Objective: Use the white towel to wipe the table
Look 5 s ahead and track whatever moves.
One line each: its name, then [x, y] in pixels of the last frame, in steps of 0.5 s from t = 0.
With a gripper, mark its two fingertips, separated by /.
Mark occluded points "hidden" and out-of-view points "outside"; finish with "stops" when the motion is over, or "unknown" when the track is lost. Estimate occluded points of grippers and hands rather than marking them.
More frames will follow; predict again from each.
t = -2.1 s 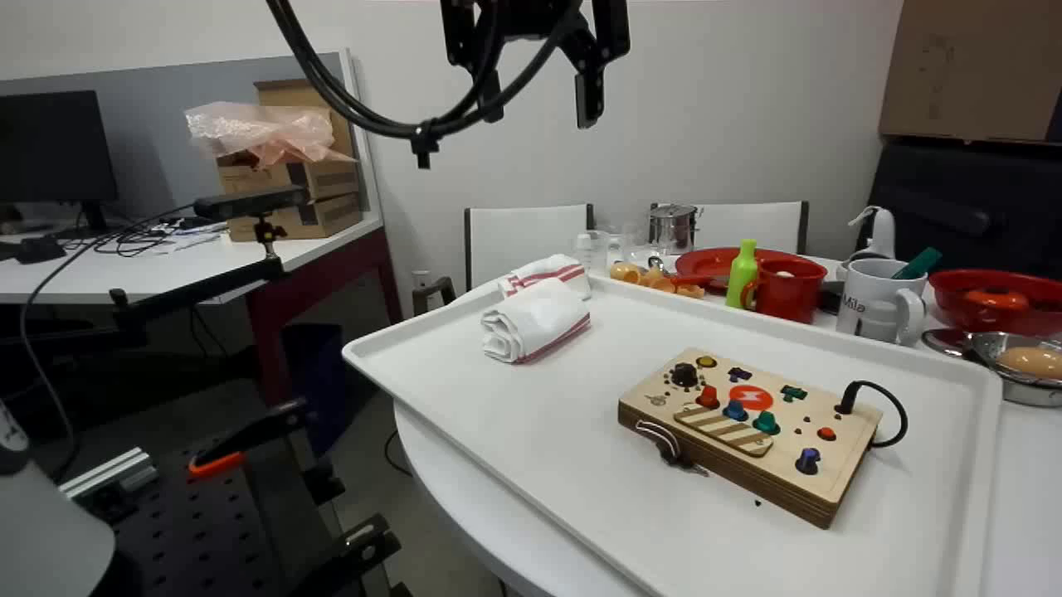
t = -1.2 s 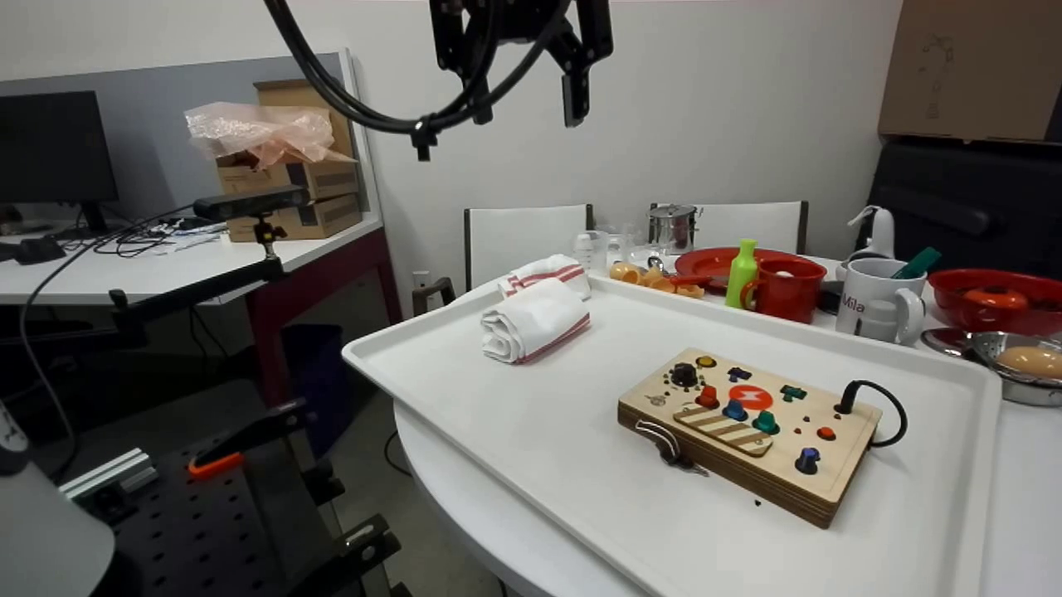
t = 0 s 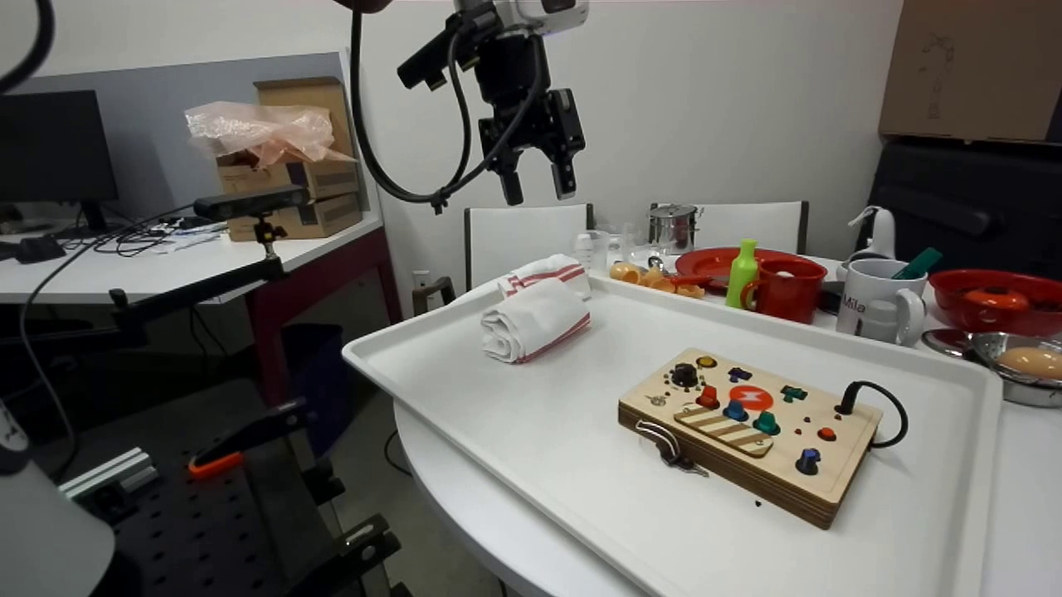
gripper: [568, 199]/[520, 205] [574, 204]/[525, 210] [544, 236]/[494, 232] [525, 260]/[473, 255] [554, 271]/[502, 273] [551, 299]/[505, 296] [558, 305]/[513, 301] [552, 313]/[508, 307] [549, 323]/[504, 316] [546, 328]/[508, 322] [533, 329]/[521, 327]

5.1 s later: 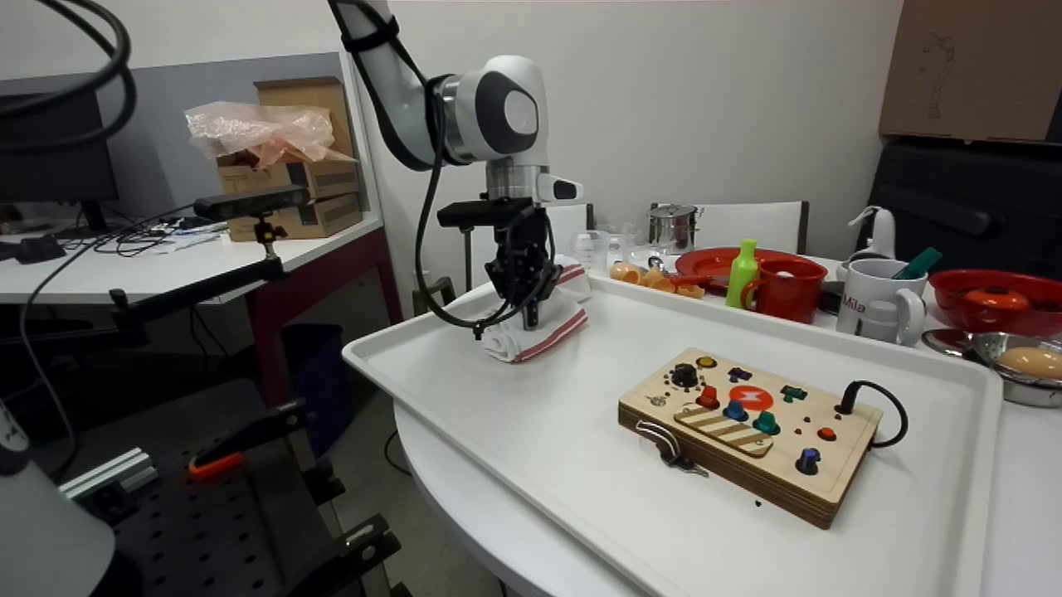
white red-striped towel: [533, 325] [539, 329] [553, 336] [578, 349] [583, 347] [577, 322] [571, 313] [578, 318] [613, 332] [616, 338] [566, 332]
gripper: [531, 328]/[523, 327] [525, 326]/[519, 325] [552, 337]/[545, 337] [580, 352]/[573, 351] [581, 350]/[574, 349] [574, 316]/[567, 316] [564, 315]/[558, 315] [570, 318]/[563, 318] [613, 333]/[606, 333] [629, 341]/[621, 342] [562, 331]/[555, 331]

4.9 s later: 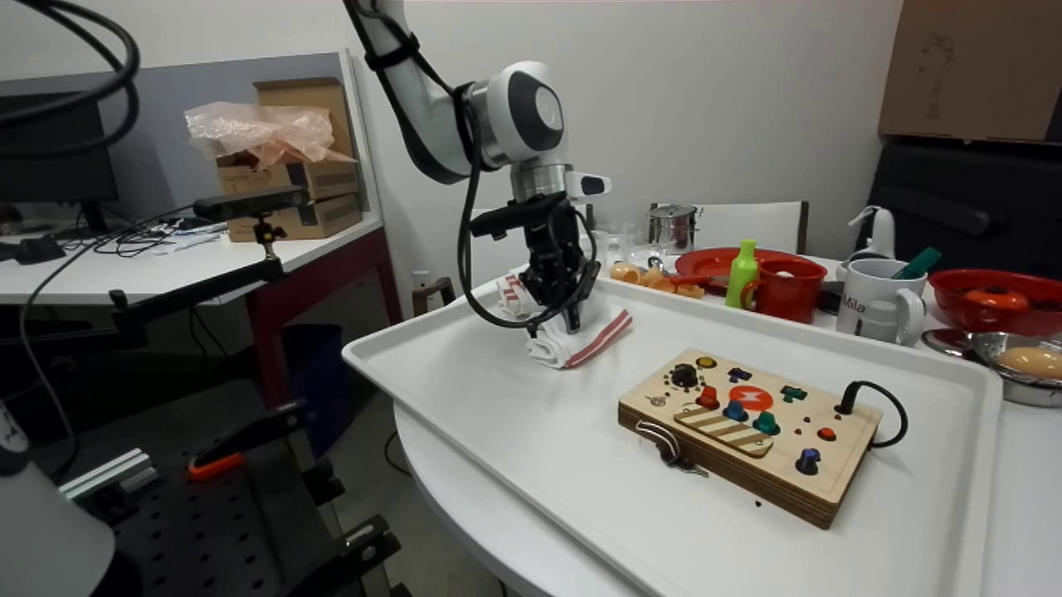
white red-striped towel: [577, 332] [529, 336] [523, 337] [552, 343] [587, 352] [592, 351] [564, 342] [534, 338] [526, 337] [498, 330] [469, 326]
gripper: [574, 331]/[566, 332] [520, 337]/[513, 337] [520, 337]/[513, 337] [535, 339]/[528, 339] [587, 354]/[580, 353] [591, 352]/[583, 352] [560, 343]/[553, 342] [528, 340]/[521, 339] [521, 339]/[515, 339] [500, 333]/[493, 332] [461, 325]/[455, 325]

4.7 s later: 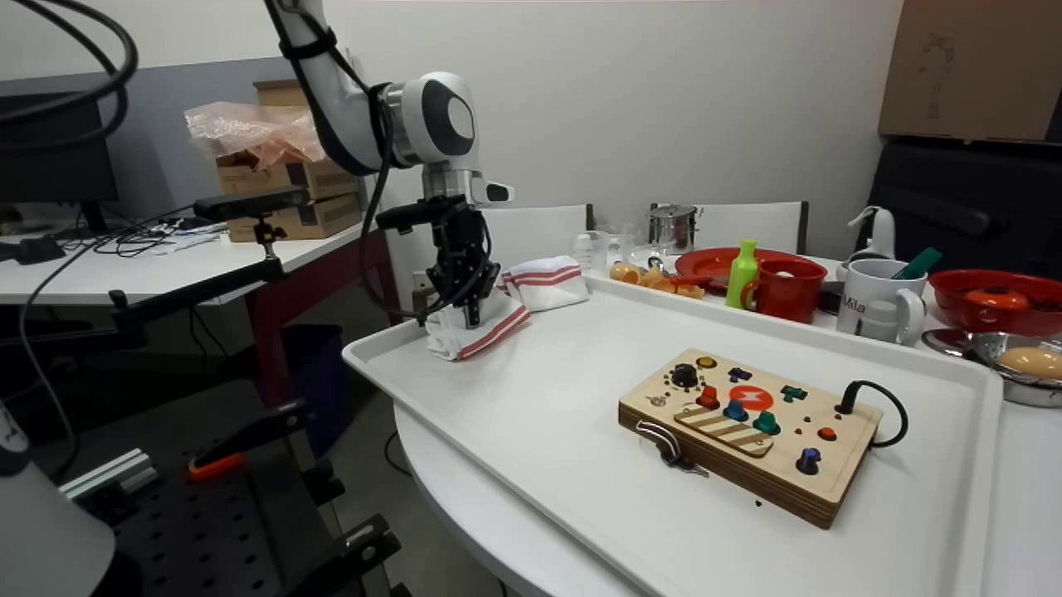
white red-striped towel: [476, 325] [463, 326] [450, 330] [440, 337] [430, 346] [437, 357] [465, 369] [486, 379] [498, 385] [504, 382] [516, 351]
gripper: [474, 327]/[468, 327] [460, 326]/[454, 326] [443, 334]/[437, 333] [435, 339]/[429, 338] [426, 347]/[420, 346] [427, 358]/[422, 357] [464, 370]/[459, 369] [482, 383]/[477, 382] [491, 389]/[487, 387] [500, 386]/[496, 384] [512, 354]/[507, 353]

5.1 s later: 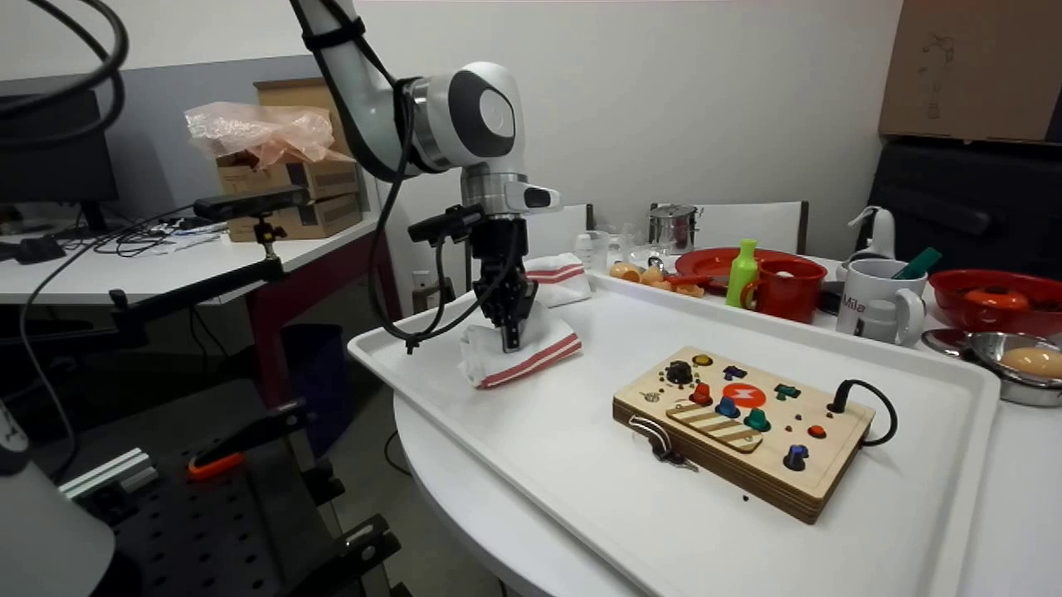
white red-striped towel: [518, 347] [534, 339] [549, 332] [564, 325] [567, 326] [571, 328] [552, 326] [506, 321] [535, 340] [524, 341] [498, 337]
gripper: [513, 350]/[508, 349] [525, 334]/[520, 333] [540, 323]/[534, 323] [562, 329]/[556, 329] [598, 345]/[592, 345] [607, 348]/[600, 348] [536, 319]/[530, 319] [500, 323]/[494, 323] [525, 340]/[519, 340] [571, 365]/[564, 364] [556, 361]/[550, 361]

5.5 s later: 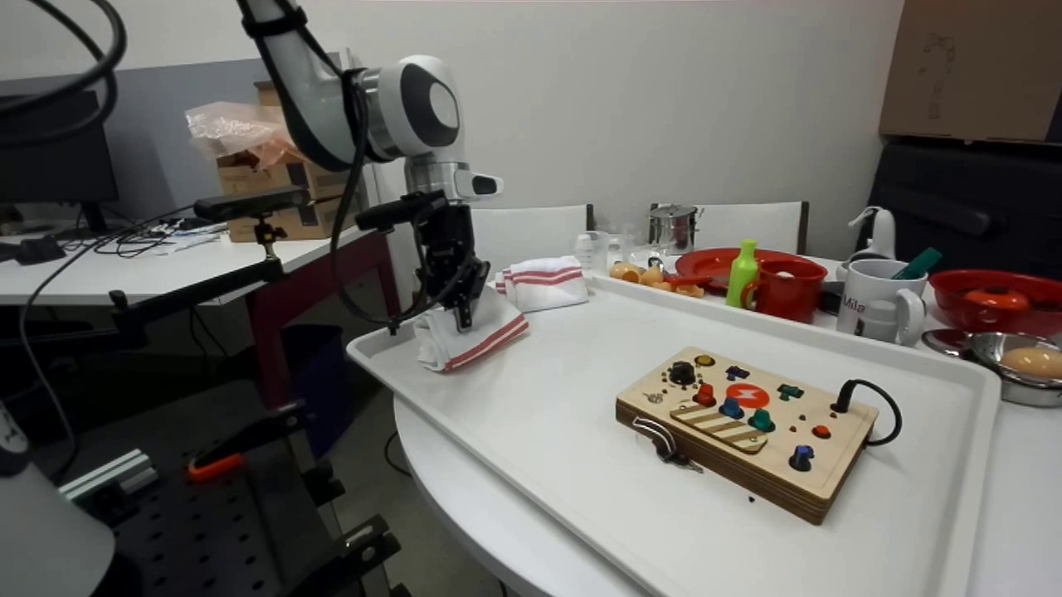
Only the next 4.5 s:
white red-striped towel: [471, 332] [483, 335] [495, 339] [511, 345] [545, 363] [546, 352] [521, 336] [474, 332] [460, 332] [448, 332]
gripper: [466, 329]/[460, 329] [442, 317]/[436, 317] [468, 324]/[461, 324] [508, 340]/[501, 340] [544, 358]/[537, 358] [543, 352]/[537, 351] [518, 337]/[512, 337] [467, 334]/[461, 333] [443, 332]/[438, 331] [449, 330]/[431, 328]

